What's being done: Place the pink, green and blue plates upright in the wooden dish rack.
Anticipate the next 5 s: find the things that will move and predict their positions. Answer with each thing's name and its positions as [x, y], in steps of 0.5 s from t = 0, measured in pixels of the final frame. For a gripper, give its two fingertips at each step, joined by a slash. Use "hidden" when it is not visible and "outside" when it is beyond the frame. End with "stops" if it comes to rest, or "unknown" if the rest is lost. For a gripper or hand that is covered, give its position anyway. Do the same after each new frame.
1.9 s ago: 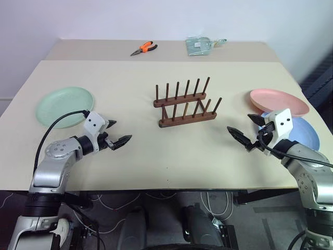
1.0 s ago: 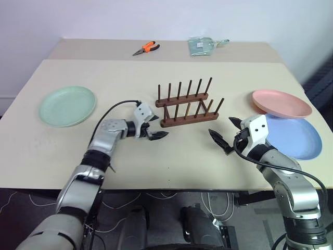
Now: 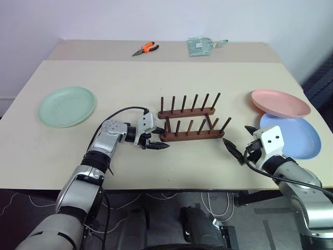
wooden dish rack: [192, 120] [190, 120] [194, 117] [191, 109] [185, 109] [185, 109] [185, 109] [189, 108] stops
pink plate: [280, 103] [280, 103] [280, 103] [280, 103] [270, 99] [275, 94] [249, 49] [227, 66] [225, 79] [223, 89] [223, 91]
green plate: [66, 107] [66, 107] [66, 107] [66, 107] [59, 114] [59, 114] [59, 114] [64, 109] stops
blue plate: [290, 135] [290, 135] [290, 135] [290, 135] [280, 130] [280, 130] [280, 130] [288, 134] stops
left gripper: [167, 131]/[170, 146] [153, 145]/[154, 152] [172, 135]/[174, 141] [170, 127]/[172, 131] [149, 142]/[151, 147] [164, 141]/[165, 147] [156, 132]/[159, 138] [159, 132]/[161, 138] [159, 133]/[161, 139] [125, 107]/[137, 118] [66, 111]/[73, 118]
right gripper: [223, 138]/[245, 126] [225, 149]/[227, 146] [217, 137]/[221, 135] [216, 129]/[220, 127] [285, 111]/[290, 107] [271, 118]/[273, 114] [236, 85]/[242, 83] [223, 93]/[231, 89] [224, 96]/[236, 89] [238, 94]/[254, 78] [189, 123]/[202, 97]

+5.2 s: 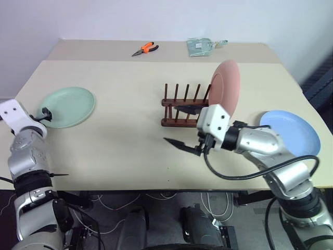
green plate: [66, 108] [82, 90] [131, 47] [164, 62] [172, 60] [185, 61] [192, 77] [198, 89] [199, 91] [196, 90] [194, 90]
left gripper: [41, 117]/[44, 120] [64, 101]/[67, 105] [98, 47]/[100, 51] [127, 51]/[135, 50] [115, 61]/[132, 61] [115, 92]/[128, 102] [132, 108]/[143, 120] [145, 121]/[154, 134] [145, 120]/[155, 133] [152, 121]/[160, 135] [150, 119]/[159, 133]
right gripper: [163, 137]/[174, 107] [161, 132]/[171, 102] [163, 113]/[171, 82] [168, 98]/[167, 83] [171, 88]/[172, 86] [178, 80]/[184, 80] [185, 80]/[191, 79] [195, 76]/[204, 73] [215, 59]/[238, 43] [263, 102]/[281, 90] [277, 100]/[281, 97]

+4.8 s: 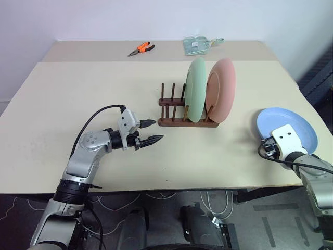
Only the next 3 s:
pink plate: [219, 90] [219, 90] [219, 90] [219, 90] [219, 90] [226, 92] [219, 90]
green plate: [194, 90] [194, 90] [194, 90] [194, 90] [194, 90] [201, 91] [194, 90]
blue plate: [287, 132] hidden hidden [172, 62] [168, 90] [175, 90] [168, 90]
left gripper: [156, 121]/[164, 135] [142, 116]/[151, 129] [135, 114]/[144, 126] [133, 115]/[143, 126] [133, 116]/[143, 128] [130, 117]/[139, 129] [126, 120]/[136, 131]
right gripper: [270, 141]/[272, 135] [287, 40]/[293, 39] [234, 21]/[240, 21] [172, 45]/[176, 45] [165, 59]/[170, 59] [237, 44]/[259, 33] [248, 127]/[264, 119]

